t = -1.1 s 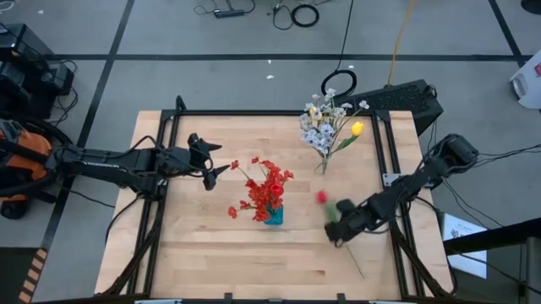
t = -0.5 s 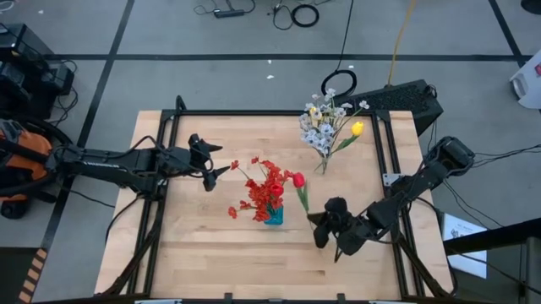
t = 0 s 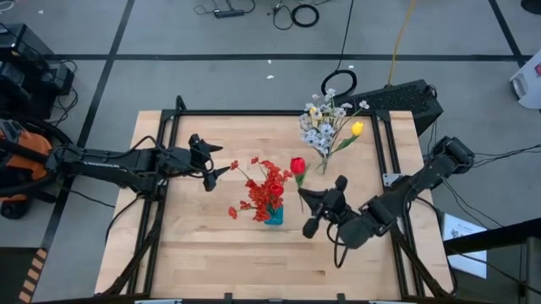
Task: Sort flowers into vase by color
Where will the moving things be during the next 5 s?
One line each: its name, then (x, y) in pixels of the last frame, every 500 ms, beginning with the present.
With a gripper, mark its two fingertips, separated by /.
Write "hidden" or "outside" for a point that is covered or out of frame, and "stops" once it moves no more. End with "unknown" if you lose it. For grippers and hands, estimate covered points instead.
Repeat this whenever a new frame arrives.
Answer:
red tulip with green leaves: (299, 177) (273, 184) (269, 197) (276, 207) (280, 209) stops
robot's left gripper: (223, 148)/(231, 167) (223, 148)/(231, 167) (223, 148)/(231, 167) (223, 148)/(231, 167) (223, 148)/(231, 167) (223, 148)/(231, 167) (225, 155)/(231, 174) (222, 165)/(222, 186) (210, 171)/(206, 191) (214, 177)/(209, 196) (214, 175)/(210, 195)
robot's right gripper: (301, 190)/(301, 190) (273, 195)/(273, 195) (269, 200)/(269, 200) (275, 207)/(275, 207) (275, 211)/(276, 209) (296, 208)/(298, 200) (320, 204)/(321, 196) (323, 215)/(324, 208) (323, 214)/(324, 207) (326, 211)/(326, 204) (329, 206)/(329, 199)

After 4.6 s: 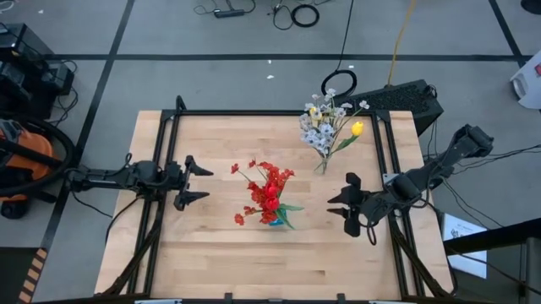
robot's right gripper: (327, 210)/(327, 203) (329, 204)/(329, 198) (335, 195)/(334, 188) (344, 188)/(342, 181) stops

